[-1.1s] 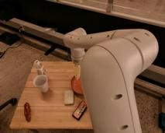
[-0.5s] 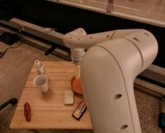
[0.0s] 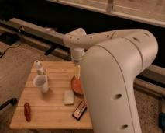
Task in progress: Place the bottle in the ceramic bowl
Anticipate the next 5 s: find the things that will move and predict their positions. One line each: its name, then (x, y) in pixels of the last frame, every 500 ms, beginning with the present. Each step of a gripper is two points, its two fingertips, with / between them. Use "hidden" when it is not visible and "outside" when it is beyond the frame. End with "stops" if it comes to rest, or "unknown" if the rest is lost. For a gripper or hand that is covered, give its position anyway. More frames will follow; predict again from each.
robot's right gripper: (78, 79)/(83, 66) (78, 79)/(83, 66) (78, 79)/(83, 66) (78, 79)/(83, 66) (70, 76)/(73, 63) (55, 74)/(57, 61) (40, 75)/(40, 62) (34, 74)/(34, 62) (34, 74)/(34, 62) (37, 73)/(36, 61) (39, 73)/(38, 62)

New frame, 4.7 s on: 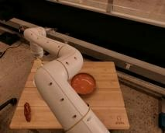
small white bottle: (40, 69) (40, 69) (40, 69) hidden hidden (57, 62) (66, 58) (76, 60) (83, 68) (83, 75) (81, 79)
robot's right gripper: (38, 73)/(37, 62) (39, 73)/(38, 62) (39, 71)/(38, 64) (41, 68)/(41, 67) (42, 68)/(42, 67) (48, 63)/(48, 62) (63, 54)/(63, 53) (74, 56)/(74, 55) (81, 67)/(81, 62) (80, 78)/(81, 66) (80, 80)/(80, 68)

